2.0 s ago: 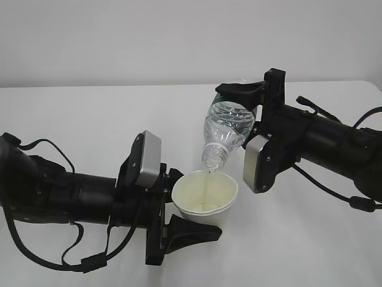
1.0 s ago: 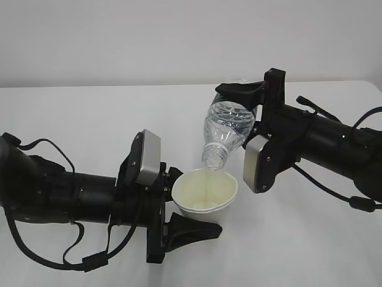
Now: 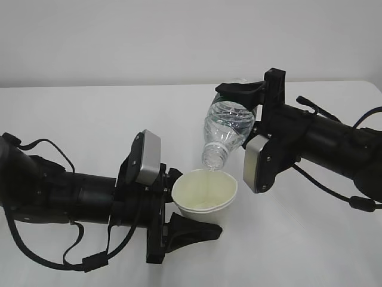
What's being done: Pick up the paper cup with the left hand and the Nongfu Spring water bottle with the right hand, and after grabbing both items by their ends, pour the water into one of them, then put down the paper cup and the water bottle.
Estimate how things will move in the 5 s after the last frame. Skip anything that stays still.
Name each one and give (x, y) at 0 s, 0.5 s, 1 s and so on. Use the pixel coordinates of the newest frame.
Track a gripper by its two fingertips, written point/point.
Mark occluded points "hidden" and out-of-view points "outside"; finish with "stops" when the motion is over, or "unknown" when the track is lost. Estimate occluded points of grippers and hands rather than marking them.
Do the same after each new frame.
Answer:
white paper cup: (205, 203) (205, 205) (205, 206) (205, 207) (205, 209) stops
robot's left gripper: (213, 200)/(218, 229) (213, 203)/(218, 233) (213, 203)/(218, 233) (213, 203)/(218, 233) (213, 206)/(217, 237) (212, 209)/(216, 240) stops

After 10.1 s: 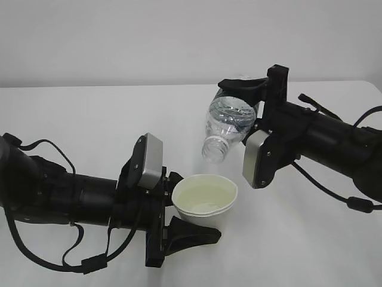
white paper cup: (205, 207) (205, 206) (205, 206) (205, 206) (205, 206) (205, 206) (205, 206) (205, 206) (205, 205) (204, 200) (203, 192)
clear plastic water bottle: (232, 115) (233, 111) (235, 108) (240, 99) (246, 91) (253, 83) (263, 78) (278, 76) (297, 79) (305, 85) (307, 91)
robot's left gripper: (213, 204)/(217, 234) (213, 204)/(217, 233) (212, 204)/(217, 233) (212, 204)/(217, 233) (212, 204)/(217, 233) (212, 204)/(217, 233) (212, 204)/(217, 233) (212, 204)/(217, 232) (212, 204)/(217, 232) (212, 202)/(218, 230) (211, 194)/(218, 220)
robot's right gripper: (222, 109)/(224, 84) (221, 110)/(226, 83) (221, 108)/(229, 81) (224, 104)/(235, 77) (225, 100)/(241, 76) (229, 95)/(247, 74) (238, 88)/(259, 72) (255, 90)/(277, 78) (274, 93)/(298, 85) (286, 103)/(310, 97) (286, 107)/(310, 101)

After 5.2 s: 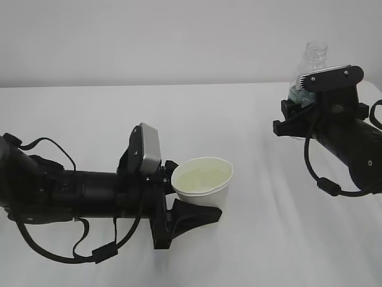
white paper cup: (203, 189) (194, 168) (182, 153) (155, 140) (129, 127) (108, 119) (89, 113) (68, 109) (52, 111) (51, 120) (48, 122)
robot's left gripper: (209, 188)/(218, 212) (200, 168)/(213, 186) (184, 155)/(199, 170) (157, 141)/(173, 153) (131, 131)/(147, 140) (109, 123)/(127, 130) (92, 118)/(111, 124) (64, 114)/(84, 118) (51, 116)/(71, 119) (52, 129)/(72, 131) (46, 125)/(66, 127)

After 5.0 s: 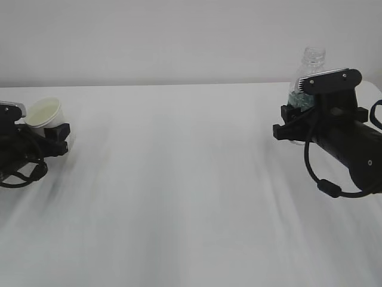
white paper cup: (48, 121) (49, 128) (49, 129) stops
clear plastic water bottle: (307, 97) (307, 98) (307, 99) (307, 99) (309, 99) (313, 99) (314, 103) (308, 113) (304, 117) stops
robot's left gripper: (46, 126)/(67, 128) (47, 133)/(67, 135) (43, 131)/(69, 133) (39, 136)/(69, 138) (27, 149)/(58, 151) (54, 152)/(80, 160) (67, 154)/(92, 162) stops
robot's right gripper: (286, 113)/(310, 107) (286, 114)/(310, 108) (286, 114)/(310, 108) (286, 114)/(310, 108) (286, 114)/(310, 108) (292, 114)/(317, 110) (293, 122)/(317, 118) (290, 127)/(313, 123) (284, 129)/(307, 126) (283, 130)/(305, 127) (279, 130)/(306, 127)

